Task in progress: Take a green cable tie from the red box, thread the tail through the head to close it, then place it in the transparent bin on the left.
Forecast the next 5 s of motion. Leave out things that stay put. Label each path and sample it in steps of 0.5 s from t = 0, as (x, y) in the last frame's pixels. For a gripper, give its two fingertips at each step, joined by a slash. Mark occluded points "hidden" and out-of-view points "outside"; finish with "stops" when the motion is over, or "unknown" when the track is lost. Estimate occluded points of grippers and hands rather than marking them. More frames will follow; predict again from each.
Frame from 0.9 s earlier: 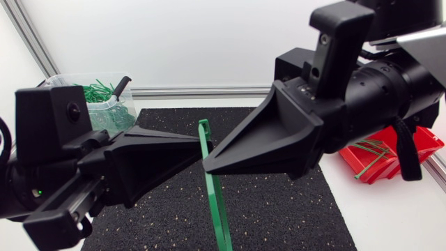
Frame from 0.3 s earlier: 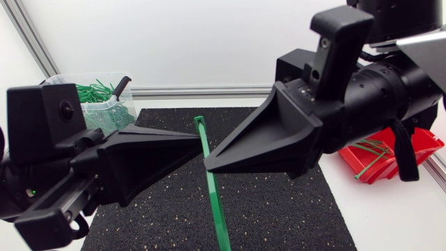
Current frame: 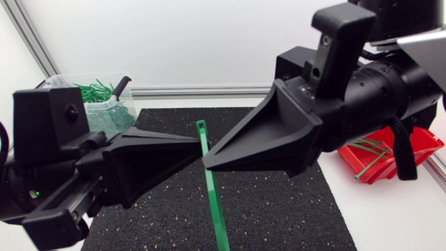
green cable tie: (213, 192) (212, 191) (211, 191) (212, 194) (210, 193) (213, 200) (208, 201) (204, 201) (207, 202) (215, 203) (221, 205)
left gripper: (210, 145)/(207, 141) (207, 143)/(204, 139) (206, 142)/(203, 138) (208, 146)/(205, 142) (204, 146)/(201, 142) (210, 160)/(207, 155) (204, 163)/(201, 159) (198, 167)/(195, 162) (200, 170)/(198, 165) (208, 171)/(206, 166) (214, 175)/(212, 170)
right gripper: (204, 162)/(207, 168) (203, 162)/(206, 168) (201, 162)/(205, 169) (200, 162)/(203, 169) (202, 165)/(206, 171) (199, 151)/(203, 157) (199, 140)/(204, 149) (199, 129)/(205, 142) (199, 133)/(205, 145) (201, 146)/(205, 155) (205, 154)/(208, 162)

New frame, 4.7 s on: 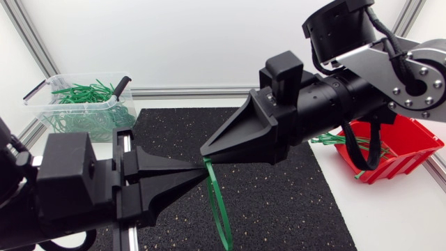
green cable tie: (218, 203) (223, 206) (227, 210) (229, 207) (225, 202) (171, 164) (117, 126) (74, 96) stops
left gripper: (211, 172)/(209, 167) (216, 177)/(214, 173) (221, 183)/(219, 178) (224, 189)/(221, 185) (222, 186)/(220, 183) (163, 149)/(166, 146) (105, 111)/(113, 110) (54, 83)/(72, 82) (38, 91)/(73, 89) (36, 108)/(74, 107) (47, 136)/(85, 138)
right gripper: (201, 151)/(205, 160) (208, 157)/(211, 163) (215, 162)/(217, 166) (214, 157)/(217, 161) (217, 149)/(220, 154) (224, 148)/(227, 151) (232, 148)/(234, 148) (241, 148)/(243, 145) (283, 132)/(301, 126) (328, 130)/(361, 122) (348, 140)/(385, 134)

